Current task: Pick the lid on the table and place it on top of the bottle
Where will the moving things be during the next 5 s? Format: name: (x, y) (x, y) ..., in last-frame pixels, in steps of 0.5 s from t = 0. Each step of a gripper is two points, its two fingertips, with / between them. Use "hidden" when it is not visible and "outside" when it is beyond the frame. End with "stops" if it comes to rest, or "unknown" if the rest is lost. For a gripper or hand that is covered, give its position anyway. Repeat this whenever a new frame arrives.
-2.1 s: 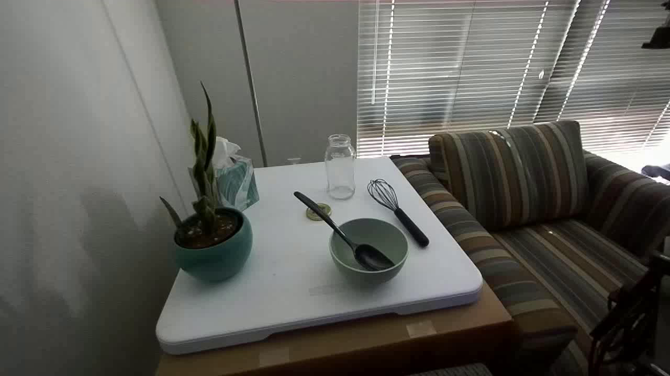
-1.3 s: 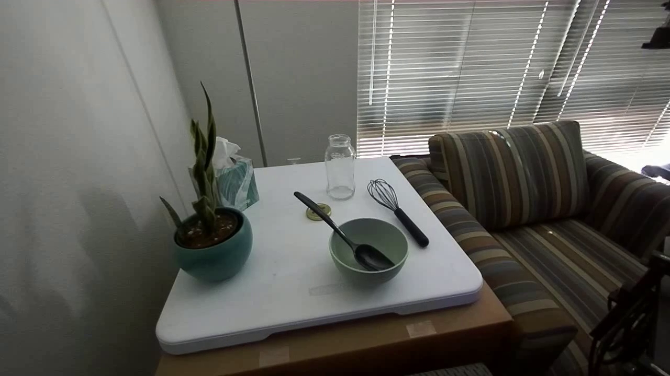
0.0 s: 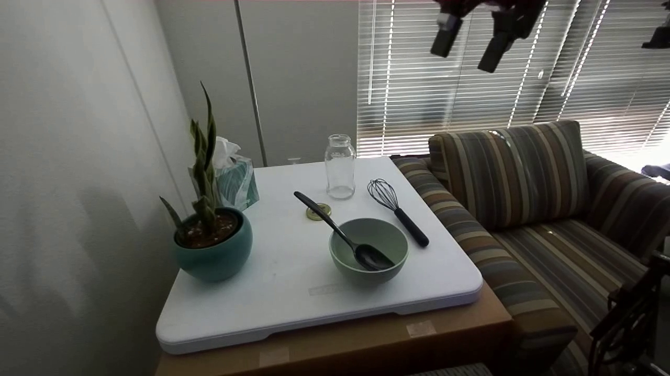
gripper: (483, 66)/(441, 53) (417, 86)/(373, 69) (385, 99)/(344, 83) (381, 103)/(339, 87) (396, 109)/(353, 102) (387, 109)/(350, 116) (369, 139)/(334, 143) (363, 141)/(328, 143) (363, 152)/(330, 158) (347, 166)/(314, 171) (345, 180)/(312, 182)

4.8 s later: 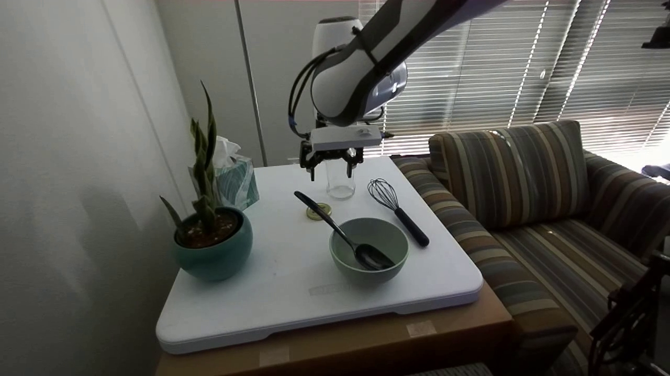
gripper: (347, 175)/(314, 178) (339, 181)/(307, 182) (335, 182)/(302, 182) (324, 190)/(292, 195) (327, 199)/(296, 208) (325, 201)/(296, 211) (329, 195)/(299, 205) (333, 192)/(304, 202) (336, 201)/(307, 211) (334, 202)/(305, 212) (326, 206)/(304, 212)

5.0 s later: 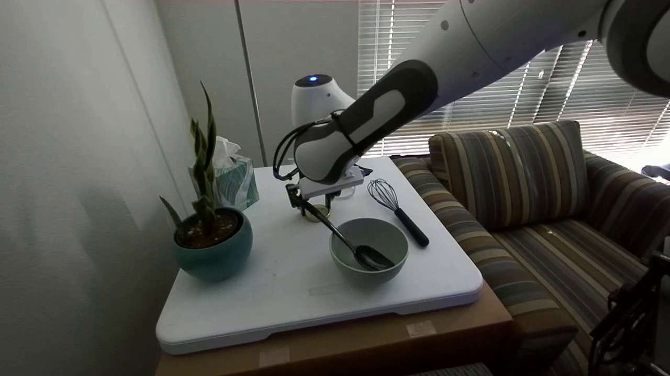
gold jar lid: (317, 213) (307, 208) (297, 204) (283, 189) (272, 149) (281, 104) (294, 86) (292, 89) (295, 91) (306, 94) (326, 91)
gripper: (326, 206)/(304, 212) (324, 208)/(301, 214) (308, 198)/(285, 205) (293, 181)/(269, 189) (278, 145)/(253, 152) (292, 96)/(265, 100) (305, 83)/(278, 86) (302, 84)/(276, 87) (303, 87)/(276, 90) (312, 92)/(287, 96) (337, 84)/(313, 85)

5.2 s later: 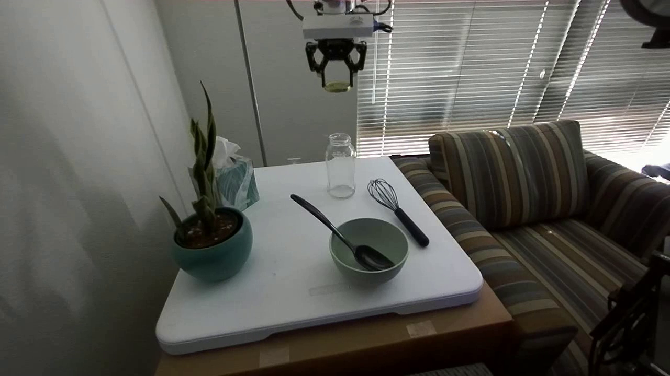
gold jar lid: (337, 88) (351, 97) (353, 111) (345, 117) (342, 125) (340, 133) stops
gripper: (349, 84)/(325, 84) (364, 94)/(341, 95) (367, 109)/(343, 110) (359, 117)/(336, 115) (357, 125)/(336, 122) (354, 132)/(333, 129) stops

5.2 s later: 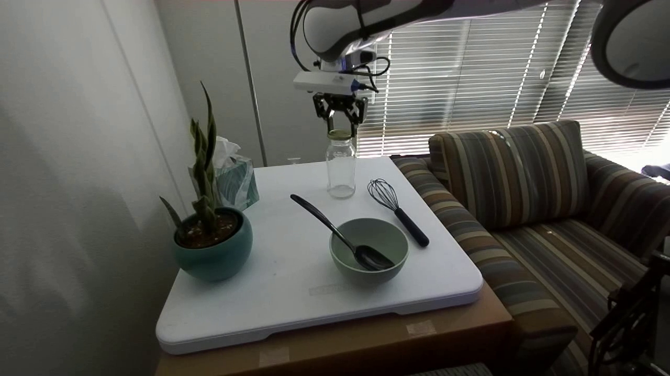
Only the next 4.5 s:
gold jar lid: (339, 135) (343, 136) (345, 138) (345, 138) (348, 137) (351, 137) stops
clear glass jar: (340, 168) (343, 168) (345, 169) (345, 169) (348, 169) (351, 169) stops
gripper: (353, 134)/(332, 131) (357, 136)/(336, 133) (359, 136)/(338, 134) (357, 136)/(336, 135) (362, 133)/(341, 133) (367, 132)/(345, 133) (367, 134)/(346, 135) (367, 134)/(346, 135) (369, 134)/(339, 135) (366, 99)/(335, 102)

